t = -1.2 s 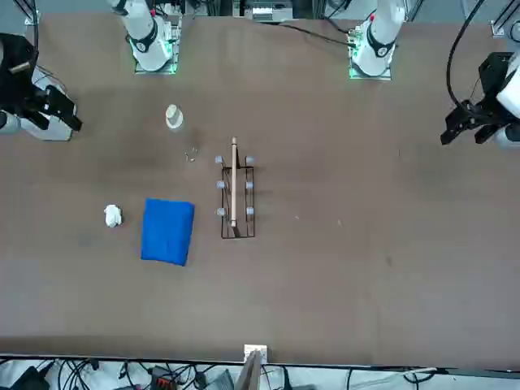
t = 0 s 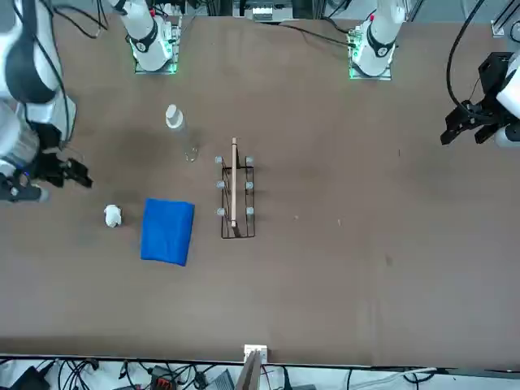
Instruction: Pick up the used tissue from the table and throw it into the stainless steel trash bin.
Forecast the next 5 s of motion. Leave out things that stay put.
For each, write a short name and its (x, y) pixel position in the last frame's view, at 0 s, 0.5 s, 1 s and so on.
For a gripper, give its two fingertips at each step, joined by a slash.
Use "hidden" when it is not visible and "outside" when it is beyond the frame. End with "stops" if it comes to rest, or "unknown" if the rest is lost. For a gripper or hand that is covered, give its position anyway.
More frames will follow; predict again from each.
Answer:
crumpled white tissue: (113, 215) (113, 215) (113, 215) (113, 215) (110, 215) (106, 214) (82, 190) (45, 143) (24, 105) (26, 95) hidden
left gripper: (90, 185)/(61, 185) (109, 202)/(84, 203) (121, 206)/(97, 206) (124, 211)/(108, 210) (121, 211)/(105, 209) (118, 210)/(102, 208) (94, 189)/(78, 186) (56, 146)/(40, 143) (36, 108)/(19, 104) (41, 97)/(23, 93) (45, 102)/(23, 102)

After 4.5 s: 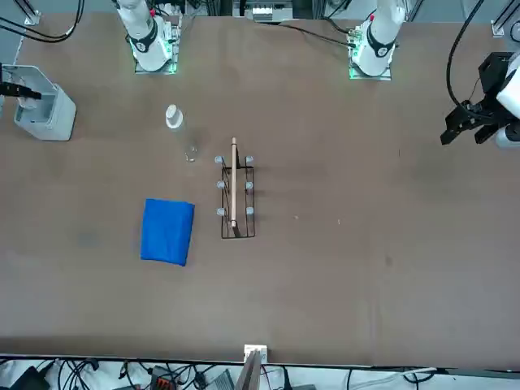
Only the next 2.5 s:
left gripper: (41, 97)/(23, 93) (45, 102)/(23, 102) (38, 116)/(15, 117) (32, 130)/(8, 132) (26, 144)/(0, 146) (61, 154)/(29, 162)

